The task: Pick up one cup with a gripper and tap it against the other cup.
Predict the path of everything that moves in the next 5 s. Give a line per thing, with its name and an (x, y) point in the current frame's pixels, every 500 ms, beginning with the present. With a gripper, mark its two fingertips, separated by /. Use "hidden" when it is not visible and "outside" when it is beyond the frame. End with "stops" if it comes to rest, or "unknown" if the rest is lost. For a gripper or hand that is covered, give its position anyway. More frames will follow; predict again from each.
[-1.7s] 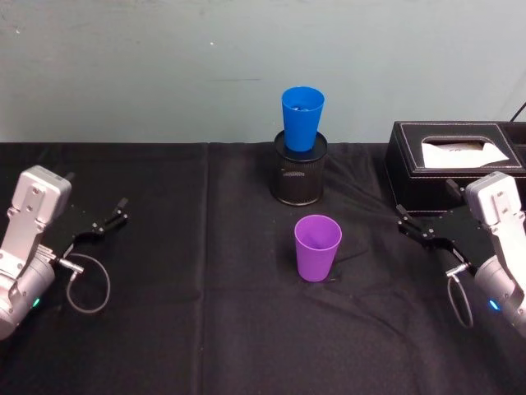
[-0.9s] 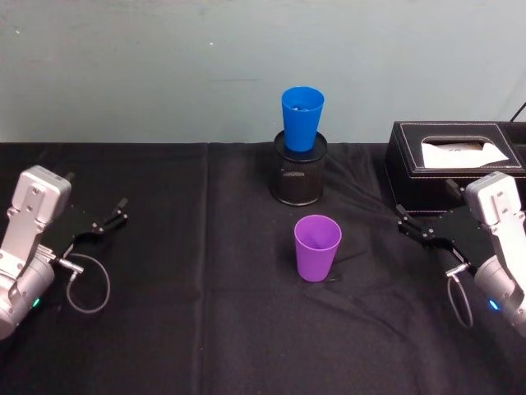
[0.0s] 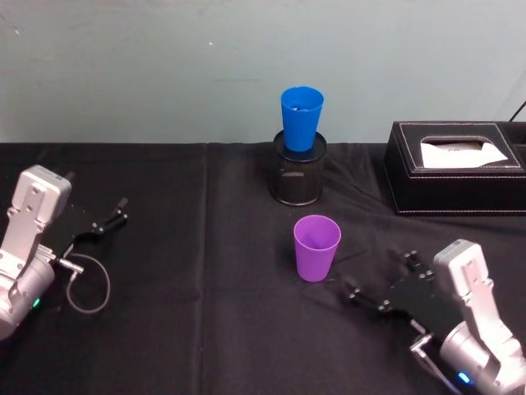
purple plastic cup: (316, 247) (316, 247) (316, 247) (317, 241) (326, 218) (334, 206) stops
right gripper: (345, 280)/(392, 253) (311, 261)/(354, 236) (293, 248)/(336, 226) (290, 234)/(334, 216) (300, 207)/(345, 190) (308, 191)/(353, 176) stops

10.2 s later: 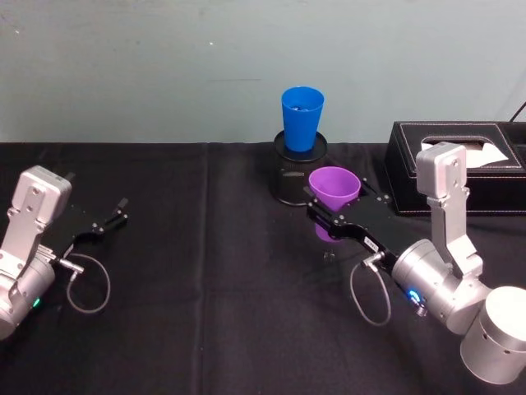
purple plastic cup: (333, 203) (321, 169) (311, 146) (314, 141) stops
right gripper: (307, 188)/(352, 174) (294, 153)/(339, 140) (288, 130)/(330, 119) (292, 124)/(333, 115) stops

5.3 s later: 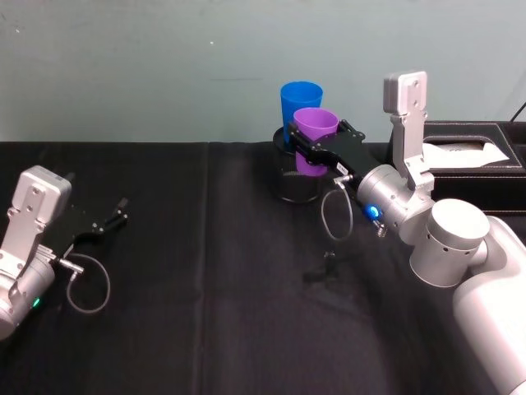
purple plastic cup: (314, 141) (314, 141) (314, 141) (314, 141) (314, 141) (314, 141) (314, 141) (314, 141) (312, 184) (309, 228) (311, 240)
right gripper: (292, 124)/(333, 115) (292, 124)/(333, 115) (292, 124)/(333, 115) (292, 124)/(333, 115) (292, 124)/(333, 115) (292, 124)/(333, 115) (292, 124)/(333, 115) (292, 124)/(333, 115) (288, 170)/(330, 159) (285, 216)/(327, 202) (307, 207)/(353, 192)

